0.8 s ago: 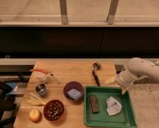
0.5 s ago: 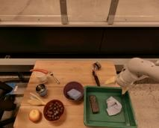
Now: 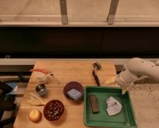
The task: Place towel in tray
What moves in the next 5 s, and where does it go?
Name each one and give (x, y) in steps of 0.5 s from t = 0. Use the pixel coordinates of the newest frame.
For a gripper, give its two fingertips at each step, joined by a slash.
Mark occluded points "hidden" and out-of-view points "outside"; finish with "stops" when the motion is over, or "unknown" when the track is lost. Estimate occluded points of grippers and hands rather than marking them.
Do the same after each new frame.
light gray towel: (114, 106) (114, 106) (114, 106) (114, 106) (114, 106) (114, 106) (114, 108) (112, 105) (113, 97) (114, 94) (113, 101)
robot's right gripper: (107, 84)/(123, 92) (107, 84)/(123, 92) (107, 85)/(123, 92) (107, 85)/(123, 92) (106, 93)/(123, 101) (106, 99)/(123, 106) (112, 103)/(120, 106) (115, 102)/(117, 102) (117, 93)/(118, 93) (119, 88)/(120, 89) (117, 96)/(118, 96)

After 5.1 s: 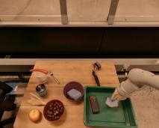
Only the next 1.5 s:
light gray towel: (112, 102) (112, 104) (111, 106) (111, 108)
robot's right gripper: (116, 98)/(117, 98) (113, 103)/(117, 104) (109, 100)/(122, 107) (107, 99)/(123, 107)

